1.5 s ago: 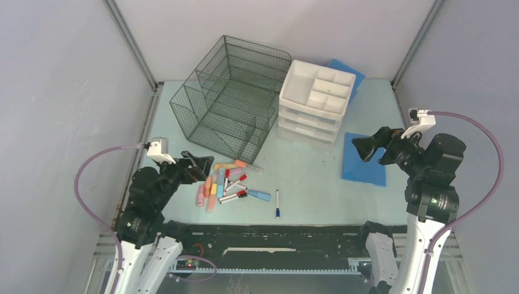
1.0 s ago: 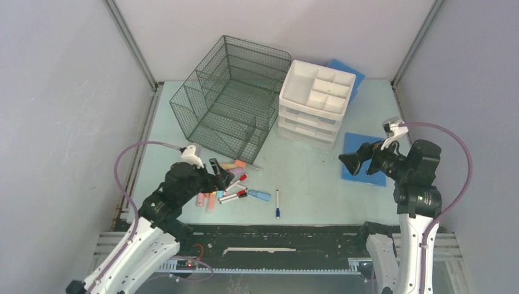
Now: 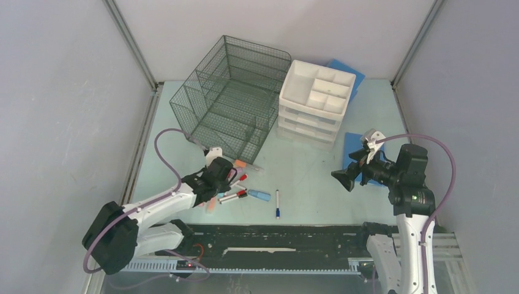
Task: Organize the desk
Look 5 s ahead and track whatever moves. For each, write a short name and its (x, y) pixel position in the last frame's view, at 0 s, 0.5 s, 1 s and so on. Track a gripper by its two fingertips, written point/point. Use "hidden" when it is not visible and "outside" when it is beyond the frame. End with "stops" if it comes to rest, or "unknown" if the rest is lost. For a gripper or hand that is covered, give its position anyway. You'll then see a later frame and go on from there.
white drawer organizer: (315, 103) (315, 103) (315, 103) (315, 103) (315, 103) (315, 103) (315, 105) (315, 107) (314, 124) (308, 134) (307, 135)
short blue highlighter: (259, 195) (264, 194) (270, 193) (275, 192) stops
long light blue highlighter: (221, 184) (256, 181) (292, 179) (326, 177) (339, 179) (339, 179) (339, 179) (339, 179) (340, 186) stops
red-capped white marker: hidden hidden hidden (293, 174) (293, 174) (293, 174) (293, 174) (293, 174) (293, 183) (292, 191) (292, 192)
red-capped white marker: (236, 183) (244, 180) (253, 178) (259, 175) stops
robot's left gripper: (221, 183)/(226, 183) (251, 182)/(256, 182) (291, 176)/(297, 176) (278, 147)/(297, 152) (232, 136)/(254, 142) (217, 146)/(240, 154) stops
robot's right gripper: (332, 172)/(348, 155) (332, 173)/(348, 156) (332, 173)/(348, 156) (335, 171)/(352, 155) (342, 138)/(362, 128) (342, 100)/(361, 101) (347, 89)/(356, 91) (351, 91)/(351, 91) (349, 113)/(349, 113) (337, 113)/(354, 114) (319, 190)/(320, 175)

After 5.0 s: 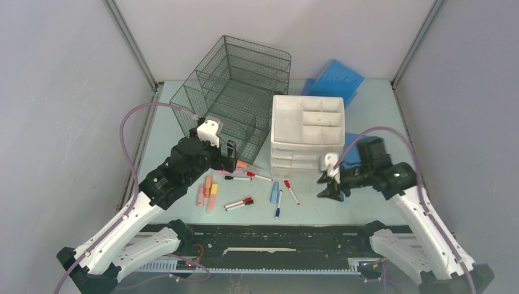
robot's left gripper: (216, 144)/(239, 152) (209, 143)/(234, 150) (208, 142)/(232, 149) (224, 147)/(245, 153) (269, 166)/(280, 164) (295, 157)/(302, 151) (302, 152)/(306, 144) (304, 143)/(306, 135) (306, 142)/(308, 136) (307, 156)/(312, 153) (299, 172)/(306, 169)
robot's right gripper: (317, 195)/(317, 183) (300, 181)/(300, 181) (297, 169)/(298, 165) (311, 184)/(311, 170) (332, 163)/(337, 152) stops

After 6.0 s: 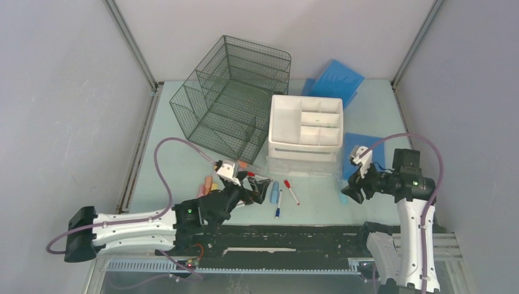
short blue highlighter: (275, 192) (275, 192) hidden hidden hidden hidden hidden (267, 200) (279, 185) (287, 174) hidden
robot's left gripper: (248, 172)/(269, 179) (240, 183)/(260, 190) (249, 190)/(265, 193) (267, 194)/(280, 196) (267, 196)/(278, 198) (271, 196)/(275, 197) (261, 199)/(265, 200) (257, 211)/(260, 214) (271, 186)/(273, 191) (284, 166)/(284, 171) (285, 153)/(285, 158)
robot's right gripper: (342, 191)/(349, 178) (338, 203)/(343, 190) (335, 199)/(339, 184) (343, 202)/(348, 187) stops

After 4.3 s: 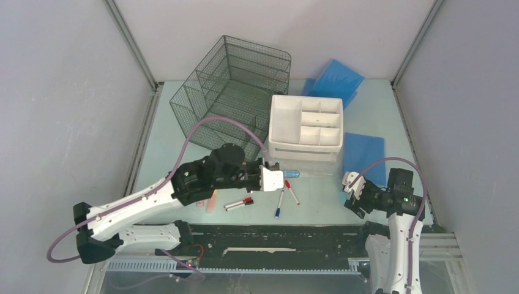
short blue highlighter: (287, 174) hidden hidden (289, 158) stops
robot's left gripper: (279, 173)/(279, 178) (287, 156)/(287, 161) (283, 142)/(285, 159) (271, 137)/(280, 160) (242, 158)/(259, 172) (216, 172)/(228, 172) (207, 181)/(213, 179) (203, 183)/(210, 181) (204, 185)/(212, 182) (208, 184)/(215, 182) (213, 182)/(217, 181)

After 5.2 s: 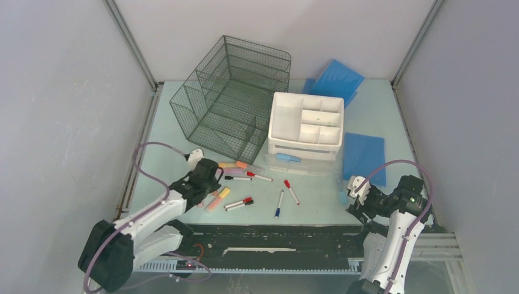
short orange highlighter: (215, 186) (222, 180) (238, 177) (249, 162) (271, 152) (287, 147) hidden (295, 148) stops
robot's left gripper: (211, 183)/(215, 181) (221, 177)/(224, 176) (239, 173)/(242, 174) (248, 160)/(250, 163) (278, 152)/(280, 156) (293, 143)/(294, 148) (290, 137)/(298, 157) (258, 144)/(275, 162) (222, 162)/(243, 164) (196, 180)/(216, 171) (193, 194)/(209, 184)
robot's right gripper: (346, 209)/(353, 193) (346, 209)/(354, 193) (346, 208)/(353, 191) (345, 194)/(356, 179) (346, 190)/(357, 176) (343, 189)/(354, 175) (343, 188)/(354, 174) (341, 190)/(351, 175) stops

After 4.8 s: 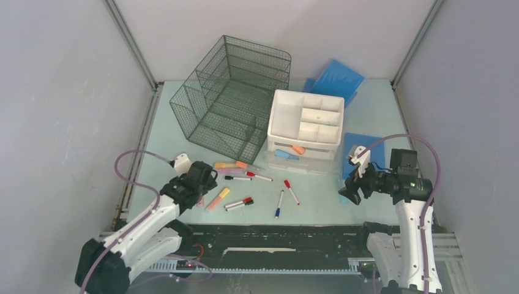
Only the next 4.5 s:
pink highlighter: (200, 196) (201, 196) (203, 195) (206, 194) (224, 181) (254, 167) (276, 147) (289, 137) (294, 137) (296, 140)
robot's left gripper: (191, 192)/(209, 181) (195, 197)/(207, 189) (199, 196)/(206, 190) (204, 193)/(208, 190) (220, 178)/(223, 177) (253, 165)/(255, 166) (282, 142)/(284, 142) (288, 133)/(291, 133) (295, 135)/(297, 134) (293, 137)/(300, 135)
robot's right gripper: (339, 191)/(349, 175) (339, 191)/(349, 175) (339, 192)/(349, 175) (337, 193)/(347, 176) (332, 199)/(339, 180) (327, 206)/(328, 184) (312, 195)/(310, 173) (298, 164)/(304, 148) (294, 147)/(297, 141) (298, 143)/(298, 143)

